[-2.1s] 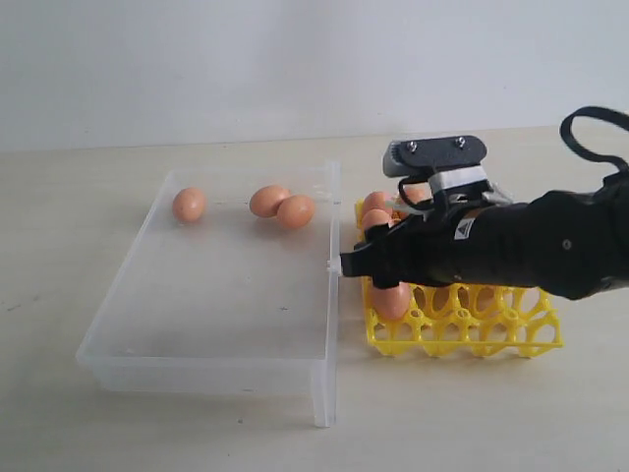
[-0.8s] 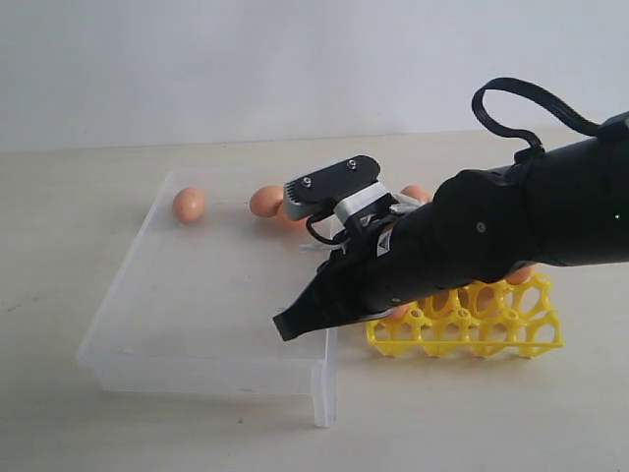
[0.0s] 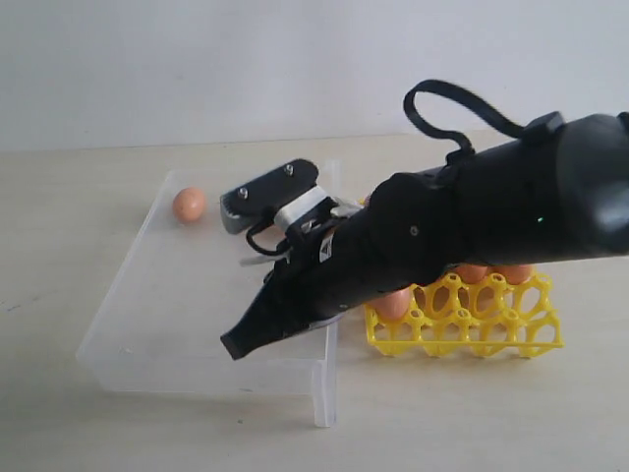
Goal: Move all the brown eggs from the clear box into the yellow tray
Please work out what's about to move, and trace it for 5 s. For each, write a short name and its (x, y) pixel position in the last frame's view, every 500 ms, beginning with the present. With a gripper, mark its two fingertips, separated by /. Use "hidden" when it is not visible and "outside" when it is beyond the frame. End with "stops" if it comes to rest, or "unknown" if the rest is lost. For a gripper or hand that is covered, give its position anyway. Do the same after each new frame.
clear plastic box: (224, 287) (228, 292) (250, 304) stops
brown egg: (189, 206) (189, 208) (193, 220) (193, 220) (193, 220) (193, 221) (194, 222) (198, 221) (208, 206) (219, 188) (230, 169)
brown egg: hidden (270, 204) (274, 216) (269, 211) (269, 211) (269, 211) (268, 211) (265, 211) (263, 212) stops
robot's right gripper: (269, 309)/(269, 308) (302, 358)/(303, 357) (308, 323)/(308, 322) (203, 161)/(248, 151) (167, 188)/(209, 187) (174, 215)/(214, 216) (175, 200)/(214, 202) (180, 212)/(218, 214) (181, 210)/(217, 212) (166, 160)/(206, 161) (206, 154)/(248, 151)

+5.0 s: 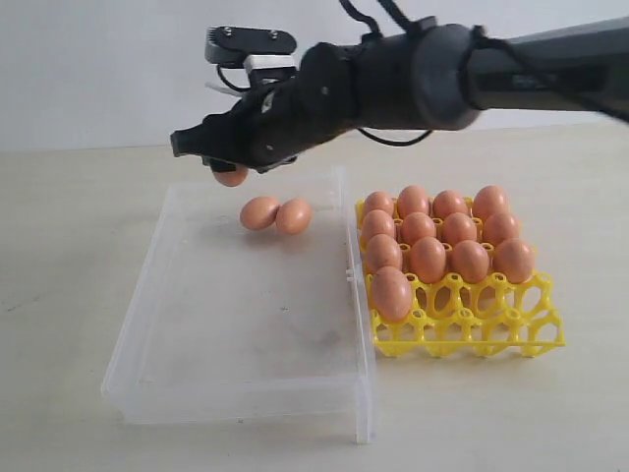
brown egg: (230, 169) hidden (429, 264) hidden hidden hidden hidden (437, 295) stops
robot's right gripper: (206, 154)/(248, 151) (356, 206)/(401, 200) (406, 246)/(450, 242) (407, 262)/(450, 256) (407, 268)/(449, 260) (407, 268)/(449, 260) (406, 270)/(451, 262) (336, 170)/(381, 165) (285, 167)/(321, 171) (269, 192)/(308, 198) (271, 205)/(309, 212)

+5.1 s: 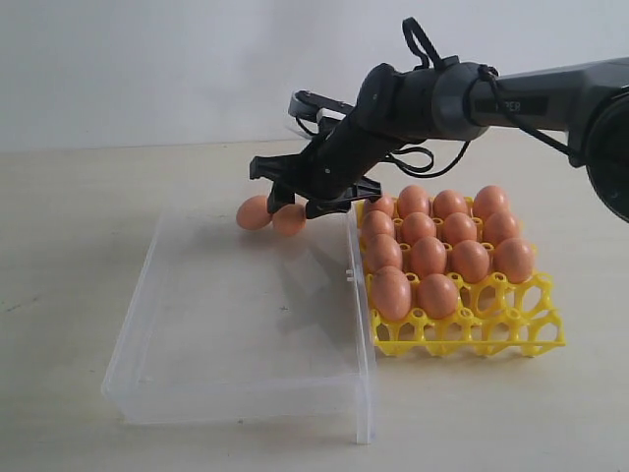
clear plastic box: (250, 304) (251, 301) (254, 292) stops
brown egg: (289, 218) (288, 217) (288, 211) (286, 173) (349, 167) (429, 171) (450, 209) (472, 247) (487, 268) (491, 277) (493, 285)
robot's right gripper: (271, 206)/(309, 213) (273, 209)/(309, 216) (276, 200)/(308, 206) (272, 165)/(305, 168) (296, 125)/(333, 127) (411, 151)/(457, 147) (454, 232)/(501, 229) (463, 245)/(510, 242) (471, 244)/(518, 241) (476, 263)/(522, 260) (476, 260)/(523, 259)

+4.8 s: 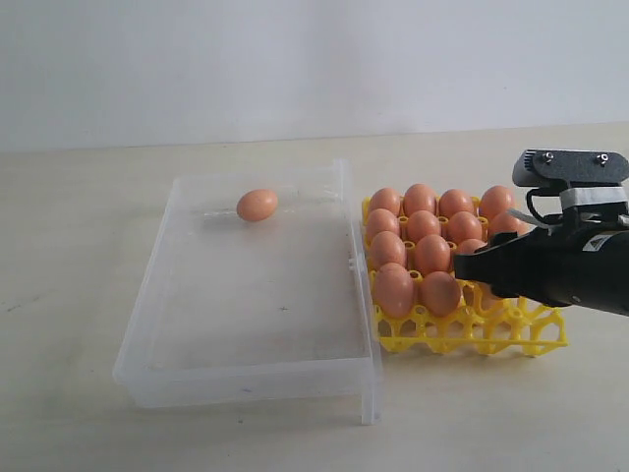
robot's right gripper: (476, 260)/(523, 260) (474, 257)/(527, 256) (474, 256)/(527, 257) (474, 256)/(527, 257) (474, 254)/(527, 255) (462, 252)/(514, 254) (386, 248)/(427, 245) (246, 187)/(282, 184) (230, 179)/(270, 185) (240, 185)/(279, 193) (240, 193)/(277, 204)

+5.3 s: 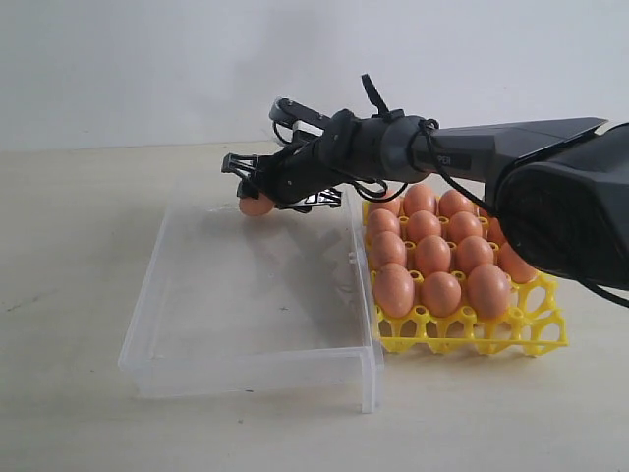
brown egg: (257, 201) (248, 195) hidden hidden (489, 226) (527, 256) (535, 270) (543, 287) stops
robot's right gripper: (242, 190)/(277, 201) (237, 199)/(273, 205) (245, 176)/(285, 167) (355, 199)/(399, 181) (461, 223)/(508, 205) (497, 251)/(546, 237) (504, 268)/(555, 256) (516, 273)/(567, 259) (514, 285)/(566, 272) (516, 284)/(568, 271) (519, 280)/(572, 268)

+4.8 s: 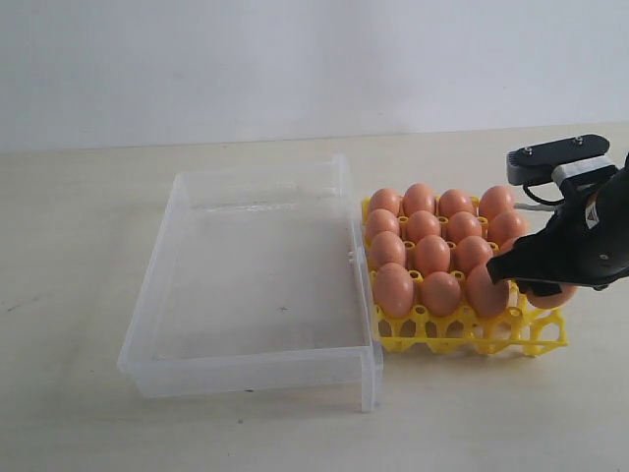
brown egg: (550, 288) (537, 294) (532, 296) stops
robot's right gripper: (520, 281)/(573, 269) (514, 276)/(570, 266) (516, 246)/(565, 244) (604, 127)/(605, 127) outside outside outside outside outside outside outside

